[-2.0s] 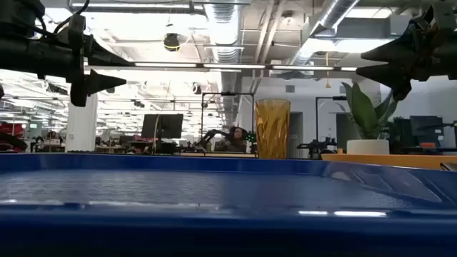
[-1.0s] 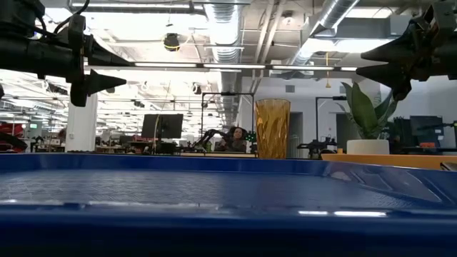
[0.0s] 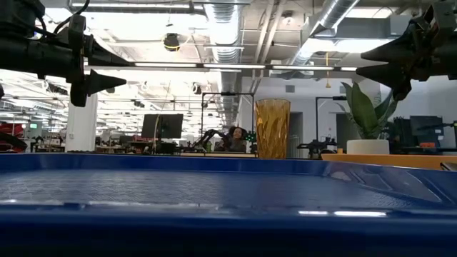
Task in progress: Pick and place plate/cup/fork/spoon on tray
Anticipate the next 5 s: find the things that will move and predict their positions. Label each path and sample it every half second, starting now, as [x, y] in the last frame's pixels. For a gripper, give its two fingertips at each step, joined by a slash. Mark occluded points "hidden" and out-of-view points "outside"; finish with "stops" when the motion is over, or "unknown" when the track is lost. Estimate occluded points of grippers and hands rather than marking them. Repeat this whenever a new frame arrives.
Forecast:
amber plastic cup: [273, 129] [273, 129] [273, 129] [273, 129] [273, 129] [273, 129] [273, 129] [273, 129] [273, 129] [274, 129] [264, 104]
robot's left gripper: [127, 81]/[130, 65] [127, 83]/[129, 63] [125, 85]/[128, 65] [125, 80]/[128, 60] [120, 25]/[114, 3] [178, 12]/outside [236, 58]/[251, 43] [209, 38]/[222, 21] [164, 9]/outside [156, 16]/[171, 6] [153, 17]/[168, 9]
robot's right gripper: [360, 58]/[356, 74] [360, 58]/[356, 74] [360, 54]/[356, 74] [357, 51]/[355, 73] outside outside/[361, 5] [368, 12]/[379, 24] [314, 36]/[328, 46] [282, 88]/[296, 96] [279, 109]/[291, 114] [282, 102]/[283, 102]

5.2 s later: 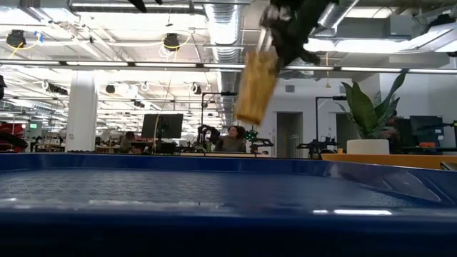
amber plastic cup: [257, 87] [181, 39] [137, 73] [143, 101] [146, 109] [145, 109] [145, 110] [144, 111] [144, 111] [139, 110] [113, 109]
robot's left gripper: [145, 15]/[159, 7] outside [123, 1]/outside [122, 1]/outside [122, 1]/outside [121, 2]/outside [116, 2]/outside outside outside stops
robot's right gripper: [270, 70]/[270, 71] [203, 22]/[203, 22] [164, 56]/[166, 57] [165, 75]/[166, 77] [160, 72]/[165, 77] [152, 58]/[165, 71] outside [225, 27]/[226, 27] [195, 98]/[195, 98] [167, 117]/[167, 118] [133, 111]/[133, 112]

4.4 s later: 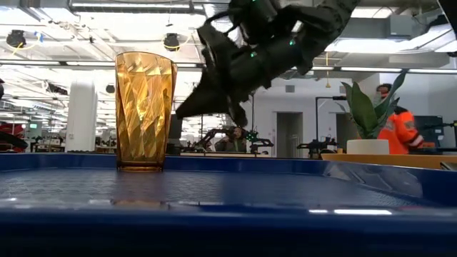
amber plastic cup: [144, 111] [118, 110] [92, 109] [92, 109] [92, 109] [92, 109] [91, 109] [85, 109] stops
robot's right gripper: [176, 112]/[176, 112] [134, 113]/[135, 114] [136, 116]/[137, 116] [132, 108]/[132, 108] [129, 100]/[129, 101] [127, 96]/[127, 96] [127, 95]/[128, 96] [122, 110]/[122, 111] [109, 103]/[109, 104] [138, 114]/[140, 116] [240, 72]/[250, 84]

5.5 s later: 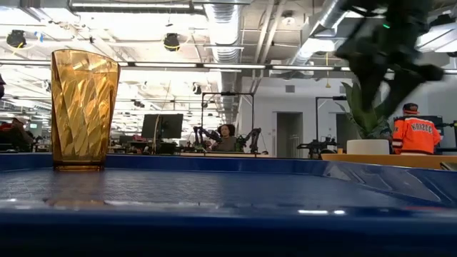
orange plate: [393, 163] [393, 163] [395, 157] [398, 151] [399, 146] [392, 134] [352, 98] [303, 71] [247, 62] [195, 66] [137, 79]
robot's right gripper: [364, 112]/[387, 118] outside outside outside outside [433, 131]/[433, 131] [370, 84]/[370, 84] [333, 36]/[333, 36] [334, 38]/[334, 38] [298, 40]/[298, 40] [207, 70]/[206, 71]

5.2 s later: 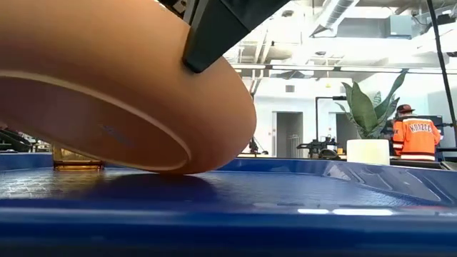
orange plate: [114, 84] [93, 96] [111, 157] [105, 156] [97, 156] [82, 162] [64, 161] [59, 161] [53, 161] [57, 162] [59, 162]
robot's right gripper: [201, 63]/[200, 63] [177, 25]/[162, 39] outside/[197, 8] [333, 73]/[338, 88] [270, 171]/[283, 176] [228, 160]/[243, 168] [196, 144]/[210, 152] [208, 87]/[223, 104] [132, 133]/[155, 152] [203, 50]/[218, 71] outside

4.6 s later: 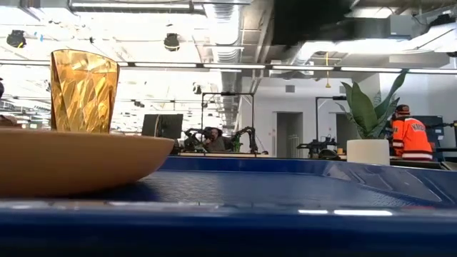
metal spoon with teal handle: [451, 167] [451, 167] [451, 167] [402, 130] [353, 94] [306, 85] [259, 174] [253, 177] stops
robot's right gripper: [274, 38]/[286, 57] outside outside outside outside [250, 100]/[253, 101] [242, 168]/[247, 170] [241, 167]/[257, 174] [260, 121]/[294, 133] outside outside

